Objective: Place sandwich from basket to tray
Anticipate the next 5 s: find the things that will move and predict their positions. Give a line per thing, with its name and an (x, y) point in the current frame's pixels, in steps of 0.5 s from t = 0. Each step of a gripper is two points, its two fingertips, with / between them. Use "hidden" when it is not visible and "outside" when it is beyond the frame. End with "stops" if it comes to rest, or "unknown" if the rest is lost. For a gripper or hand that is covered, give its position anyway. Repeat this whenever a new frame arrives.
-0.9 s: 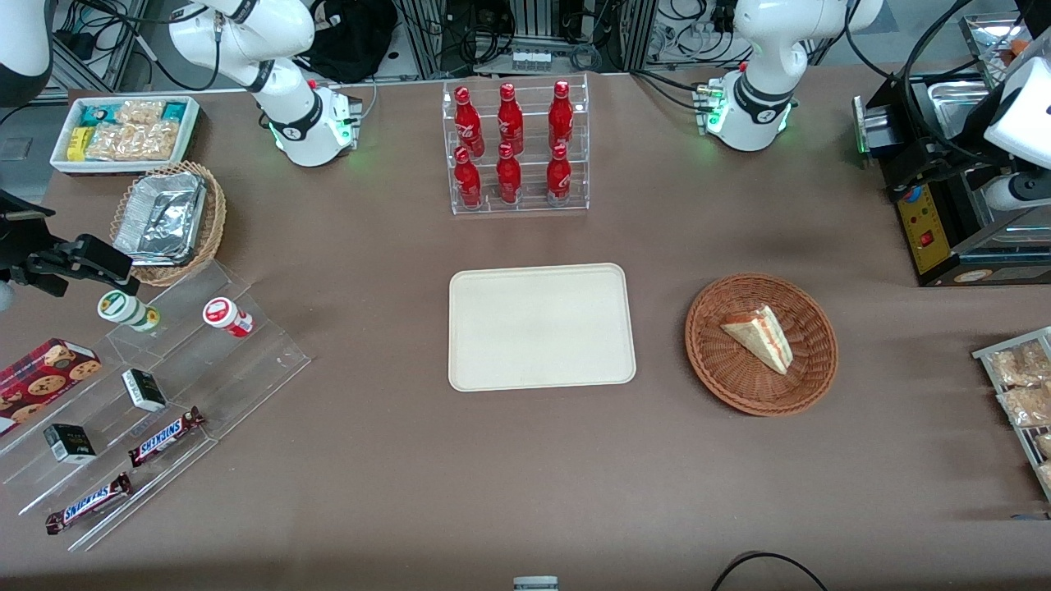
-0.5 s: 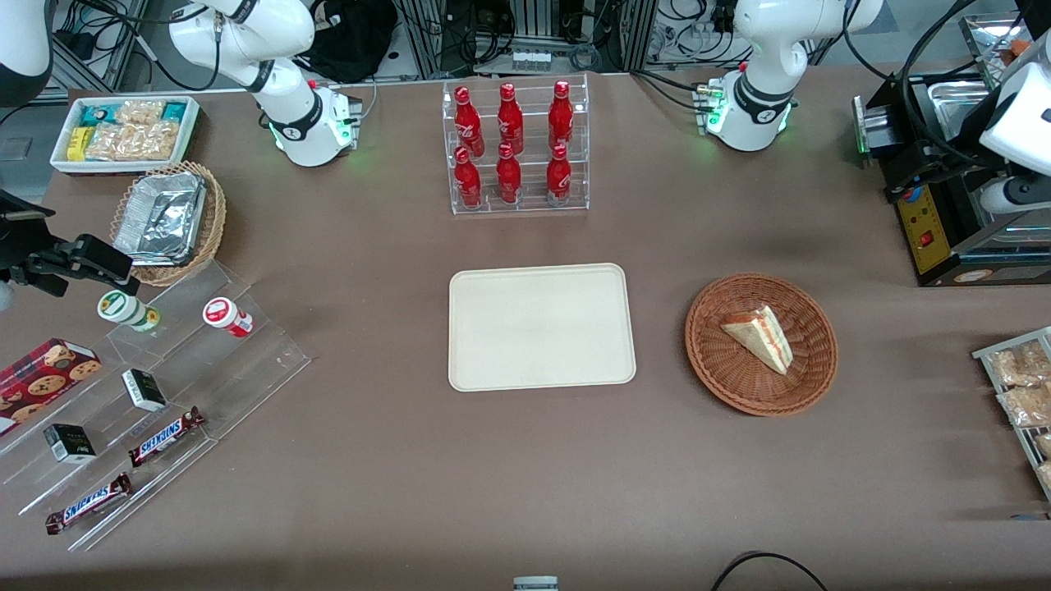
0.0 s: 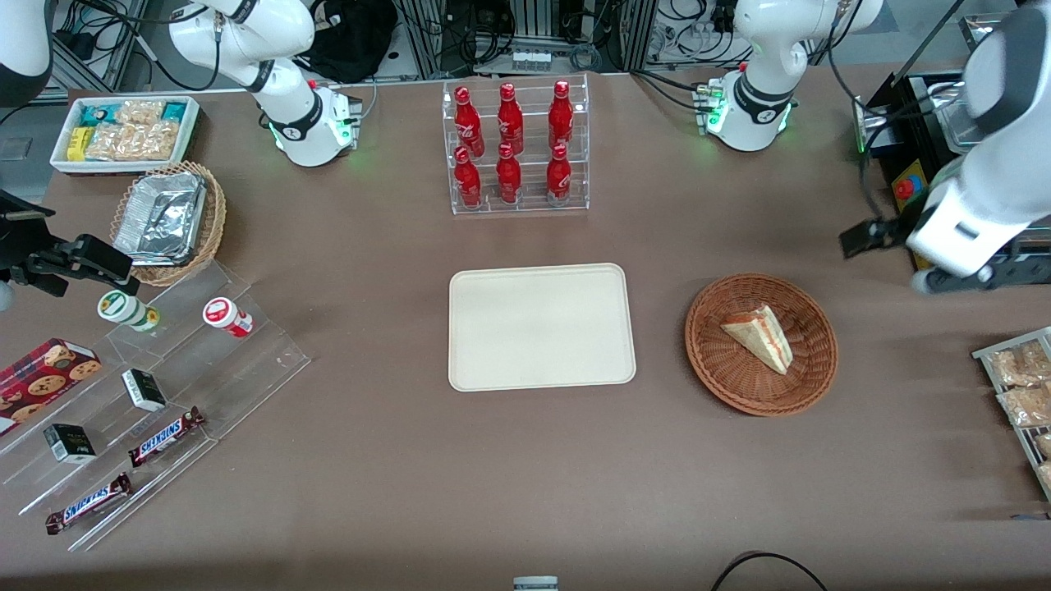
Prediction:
triangular sandwich: (759, 337) (759, 337) (759, 337) (759, 337) (759, 337) (761, 345) (760, 345) (685, 332) (615, 323) (578, 321) (545, 318)
gripper: (849, 252)/(912, 243) (804, 308)/(853, 291) (771, 326)/(805, 299) (756, 335)/(785, 305) (746, 334)/(774, 305) (750, 338)/(764, 322) (766, 338)/(772, 332) (671, 306)/(678, 302) (573, 282)/(579, 280) (540, 285)/(546, 284) (538, 294)/(549, 292)

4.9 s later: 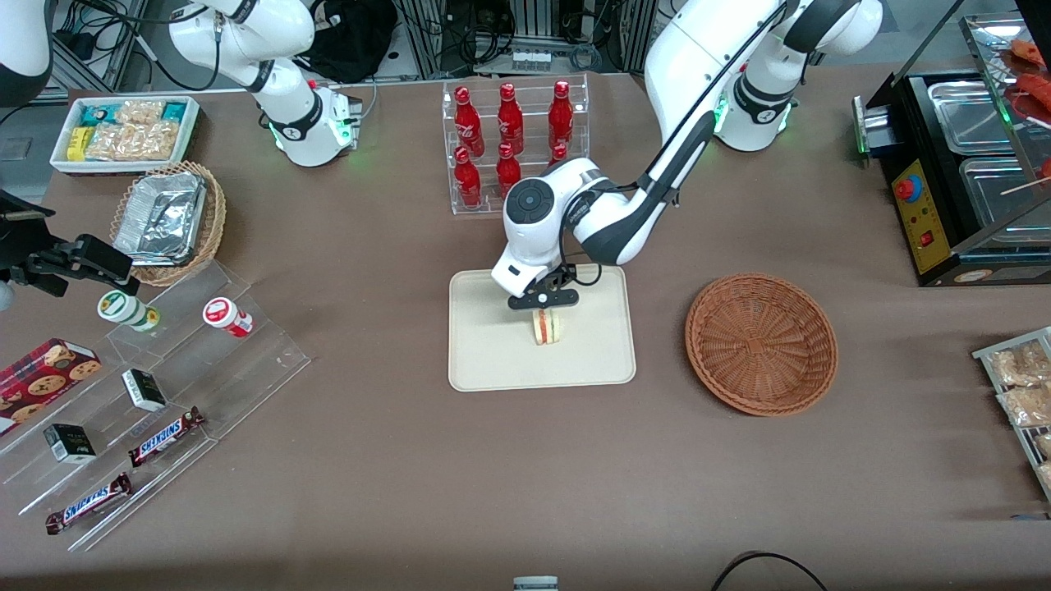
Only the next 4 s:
gripper: (540, 293)/(548, 292) (524, 299)/(561, 294) (596, 288)/(646, 270) (716, 262)/(772, 237) (845, 196)/(913, 180) (874, 171)/(946, 159) (881, 195)/(953, 186) (885, 206)/(956, 196) (892, 222)/(964, 213)

